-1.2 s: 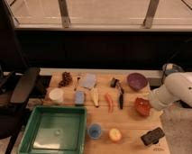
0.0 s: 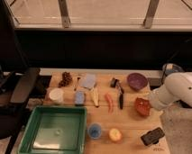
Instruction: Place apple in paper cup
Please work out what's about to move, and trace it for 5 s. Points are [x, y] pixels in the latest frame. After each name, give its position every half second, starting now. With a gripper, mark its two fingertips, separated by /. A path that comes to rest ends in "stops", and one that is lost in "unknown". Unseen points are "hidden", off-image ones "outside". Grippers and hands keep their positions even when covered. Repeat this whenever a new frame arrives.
yellow-red apple: [115, 135] [115, 135] [115, 135] [115, 135] [115, 135] [115, 135] [115, 135] [116, 137] [115, 132] [110, 118] [104, 105]
robot's right gripper: [149, 121]/[139, 99] [149, 120]/[139, 99] [137, 121]/[124, 100] [131, 137]/[114, 116] [131, 139]/[113, 119] [126, 143]/[110, 124] [123, 147]/[108, 128] [122, 148]/[109, 130] [118, 140]/[114, 135] [117, 127]/[116, 125] [107, 104]/[106, 103]

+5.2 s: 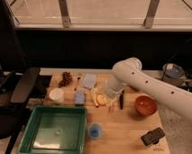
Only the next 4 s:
yellow-red apple: [102, 99] [101, 99] [91, 93] [76, 86] [62, 83] [55, 85] [55, 88] [56, 93] [57, 94]
robot's right gripper: [102, 101]/[101, 100] [102, 101]/[101, 100] [91, 94]/[90, 93] [76, 87]/[75, 86] [61, 85]/[60, 84] [57, 89]/[50, 85] [63, 96]/[46, 84] [65, 96]/[47, 84] [65, 94]/[48, 81]

